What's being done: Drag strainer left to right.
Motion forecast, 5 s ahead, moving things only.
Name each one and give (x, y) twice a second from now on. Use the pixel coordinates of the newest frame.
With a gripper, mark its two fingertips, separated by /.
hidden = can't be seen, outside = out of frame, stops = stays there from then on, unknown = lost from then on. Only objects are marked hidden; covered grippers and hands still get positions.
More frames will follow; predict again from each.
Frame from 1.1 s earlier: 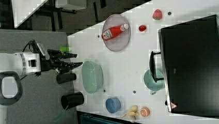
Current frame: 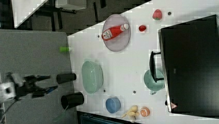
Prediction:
green oval strainer: (92, 77) (92, 77) (92, 77) (93, 77) (95, 77) (98, 76) (104, 75) (112, 74) (121, 73) (126, 73) (131, 74)
black robot gripper: (51, 77)/(58, 87) (65, 76)/(70, 87) (79, 74)/(81, 85) (88, 71)/(90, 83) (95, 71)/(96, 85) (102, 70)/(103, 85) (109, 67)/(110, 83) (118, 65)/(118, 81) (126, 63)/(127, 80) (132, 62)/(134, 78) (138, 61)/(141, 76)

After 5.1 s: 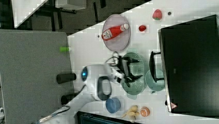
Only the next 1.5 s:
black robot gripper: (139, 61)/(143, 76) (114, 67)/(119, 83) (89, 74)/(94, 90) (76, 78)/(80, 96)

